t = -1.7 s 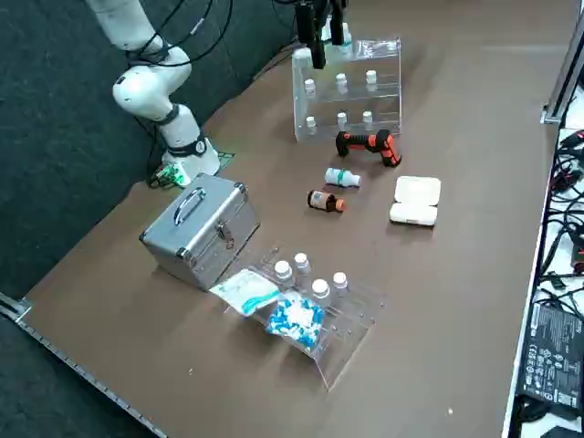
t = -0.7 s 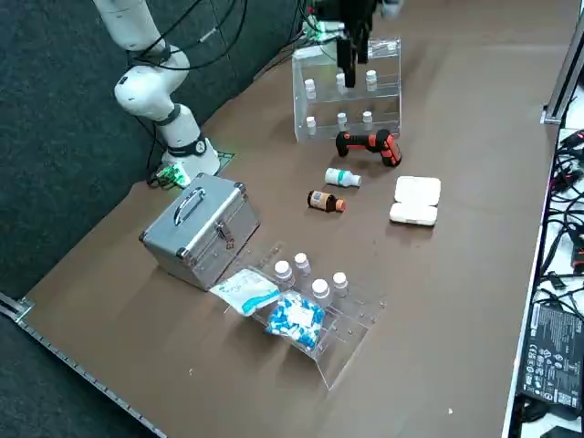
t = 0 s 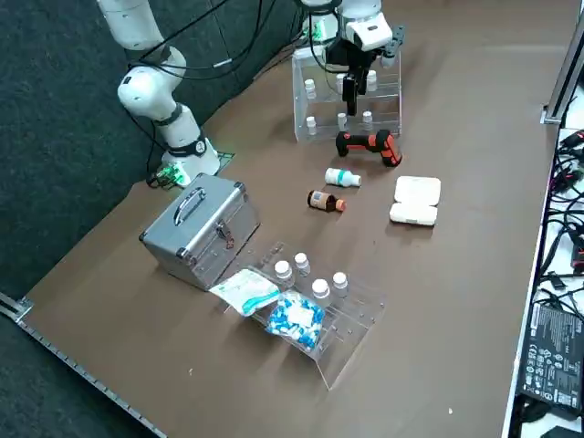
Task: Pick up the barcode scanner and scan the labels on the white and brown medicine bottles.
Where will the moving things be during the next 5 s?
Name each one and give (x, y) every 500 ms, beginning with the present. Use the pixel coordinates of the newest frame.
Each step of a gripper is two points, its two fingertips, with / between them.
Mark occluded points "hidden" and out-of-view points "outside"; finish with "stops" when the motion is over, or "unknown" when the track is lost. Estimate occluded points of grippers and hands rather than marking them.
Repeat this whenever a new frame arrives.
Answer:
black and orange barcode scanner: (370, 146) (370, 146) (370, 146) (370, 146) (370, 146) (371, 146) (371, 145) (365, 141) (344, 128) (331, 129) (321, 137)
gripper: (351, 114)/(362, 94) (350, 127)/(362, 109) (352, 135)/(365, 117) (351, 142)/(364, 125) (350, 148)/(363, 131) (351, 153)/(364, 137) (355, 151)/(361, 143) (355, 143)/(362, 135) (331, 126)/(338, 119) (311, 130)/(319, 124) (304, 139)/(312, 133)

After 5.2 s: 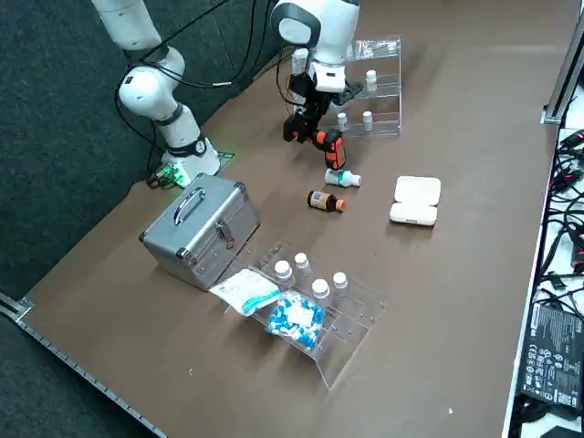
black and orange barcode scanner: (317, 141) (315, 137) (308, 145) (298, 158) (309, 149) (324, 136) (339, 126) (350, 133) (360, 139) (362, 142) (362, 144)
gripper: (303, 141)/(311, 135) (302, 139)/(309, 132) (296, 143)/(303, 135) (284, 159)/(291, 150) (280, 170)/(288, 161) (296, 156)/(302, 147) (323, 129)/(329, 120) (342, 132)/(348, 125) (348, 140)/(354, 133) (349, 145)/(355, 138) (348, 149)/(354, 142)

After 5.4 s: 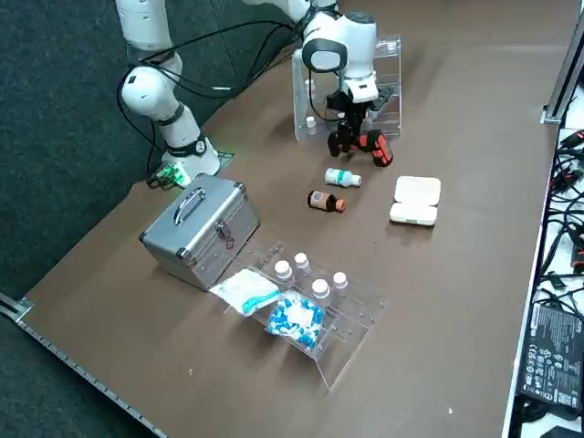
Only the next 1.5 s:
gripper: (347, 151)/(356, 139) (358, 140)/(370, 123) (354, 123)/(366, 104) (340, 103)/(352, 82)

